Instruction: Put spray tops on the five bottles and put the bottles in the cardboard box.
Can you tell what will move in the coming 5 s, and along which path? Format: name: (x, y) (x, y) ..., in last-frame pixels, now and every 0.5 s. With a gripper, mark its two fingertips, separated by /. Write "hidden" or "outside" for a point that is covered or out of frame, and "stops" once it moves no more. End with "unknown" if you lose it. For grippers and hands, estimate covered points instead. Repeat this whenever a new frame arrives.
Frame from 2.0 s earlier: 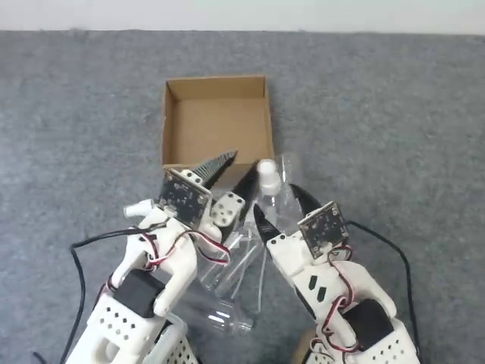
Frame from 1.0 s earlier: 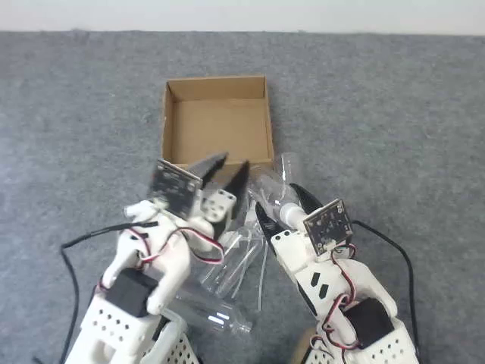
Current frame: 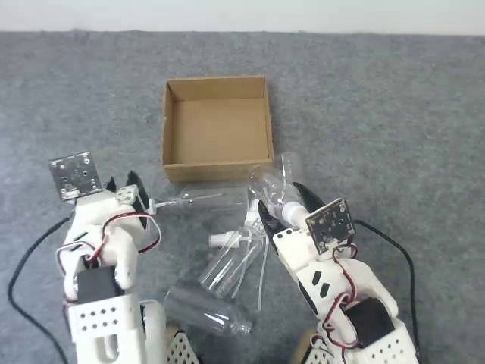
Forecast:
clear bottle with white spray top: (278, 199) (270, 174) (262, 150) (248, 120) (226, 95) (209, 93) (197, 99) (189, 97) (188, 97) (192, 101) (195, 104)
left gripper: (112, 177)/(132, 171) (107, 177)/(127, 171) (102, 177)/(121, 171) stops
right gripper: (259, 200)/(293, 182) (249, 176)/(283, 157) (239, 152)/(273, 133) (225, 125)/(257, 106) (206, 103)/(236, 86) (194, 104)/(223, 87) (184, 110)/(211, 93) (177, 108)/(204, 91) (175, 108)/(202, 91) (180, 115)/(207, 98) (183, 120)/(210, 103)

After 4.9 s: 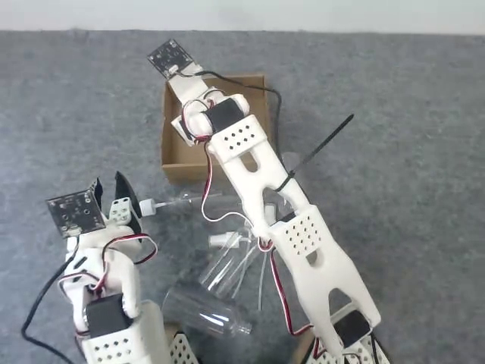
clear bottle with white spray top: (196, 105) (191, 101) (188, 95) (185, 90) (183, 86) (181, 82) (181, 80) (186, 80) stops
right gripper: (184, 121)/(211, 104) (179, 115)/(205, 98) (173, 108)/(203, 91) (167, 101)/(200, 85) (164, 96)/(199, 81) (162, 92)/(199, 79) (165, 95)/(201, 82) (175, 110)/(208, 91) (180, 118)/(222, 98) (186, 123)/(226, 103) (190, 124)/(228, 106)

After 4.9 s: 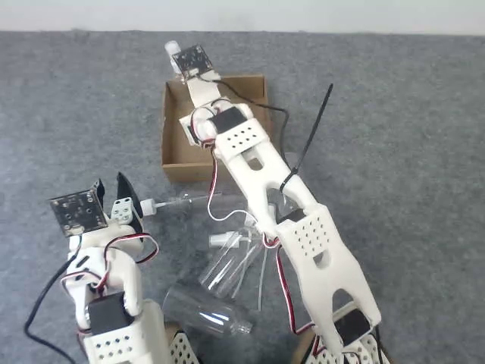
clear plastic bottle: (205, 311) (205, 311) (205, 311) (205, 311) (205, 311) (205, 311) (205, 311) (205, 311) (204, 315) (202, 319) (202, 322)
right gripper: (189, 123)/(227, 105) (196, 129)/(234, 112) (208, 142)/(247, 125) (219, 162)/(259, 147) (216, 201)/(259, 194) (214, 245)/(257, 247) (219, 249)/(260, 258) (217, 245)/(257, 257) (220, 245)/(256, 254) (223, 244)/(256, 251) (235, 243)/(265, 243)

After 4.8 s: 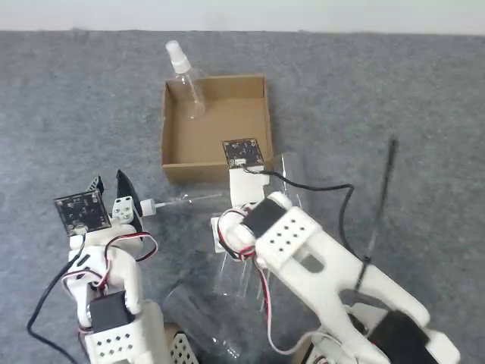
clear plastic bottle: (238, 258) hidden hidden hidden hidden hidden hidden hidden hidden (362, 229) (354, 237)
right gripper: (224, 244)/(255, 249) (250, 242)/(280, 236) (276, 239)/(304, 223) (306, 235)/(333, 214) (324, 231)/(351, 210) (322, 231)/(348, 211) (321, 231)/(348, 212) (324, 232)/(351, 212) (332, 228)/(361, 209) (336, 224)/(370, 205) (325, 224)/(362, 209)

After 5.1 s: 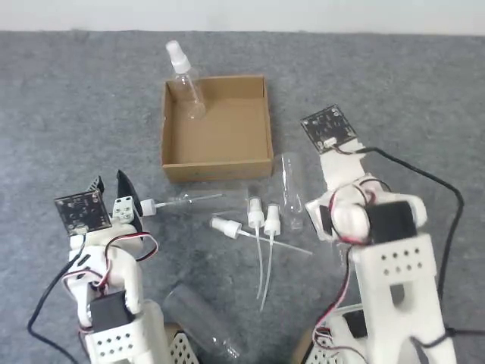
clear plastic bottle: (352, 239) (345, 224) (344, 216) (349, 210) stops
clear plastic bottle: (211, 200) (211, 200) (211, 200) (211, 200) (211, 200) (211, 200) (211, 200) (211, 200) (211, 200) (209, 202) (205, 213)
white spray top with tube: (163, 204) (163, 204) (163, 204) (163, 204) (163, 204) (163, 204) (163, 204) (163, 204) (163, 204) (160, 209) (150, 212)
left gripper: (99, 176)/(119, 169) (99, 176)/(119, 169) (107, 175)/(127, 170) (124, 175)/(145, 174) (135, 176)/(156, 177) (140, 171)/(160, 173) (140, 170)/(159, 172) (124, 186)/(143, 182) (126, 206)/(149, 189) (128, 212)/(140, 196) (119, 212)/(126, 197)
right gripper: (323, 224)/(360, 209) (308, 195)/(347, 182) (314, 191)/(353, 182) (324, 184)/(362, 180) stops

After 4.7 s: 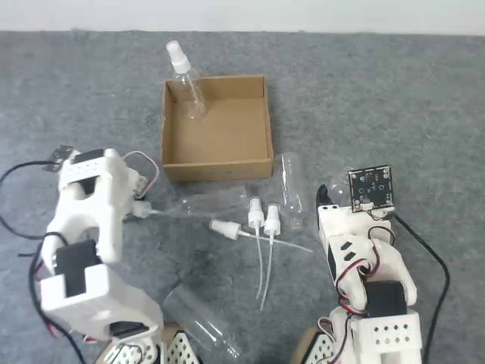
clear plastic bottle: (349, 208) (349, 208) (337, 212) (328, 215) (322, 217) (319, 219) (315, 220) (309, 221) (298, 224) (285, 227) (282, 228)
clear plastic bottle: (208, 203) (202, 219) (205, 212) (207, 208) stops
white spray top with tube: (159, 212) (143, 213) (133, 196) (115, 179) (98, 167) (103, 163) (112, 159) (133, 153) (158, 152) (177, 154) (190, 159)
left gripper: (129, 214)/(136, 199) (112, 210)/(120, 196) (103, 194)/(111, 180) (84, 175)/(92, 161) (64, 158)/(73, 145) (67, 149)/(78, 135) (74, 138)/(86, 125) (94, 124)/(106, 113) (120, 116)/(132, 107) (142, 114)/(155, 108) (159, 117)/(171, 111)
right gripper: (323, 184)/(362, 180) (323, 184)/(362, 180) (311, 190)/(350, 183) (303, 195)/(342, 185) (297, 199)/(335, 187) (295, 202)/(332, 189) (292, 206)/(327, 191) (283, 209)/(317, 192) (273, 214)/(303, 194) (264, 219)/(291, 197) (263, 223)/(287, 198)

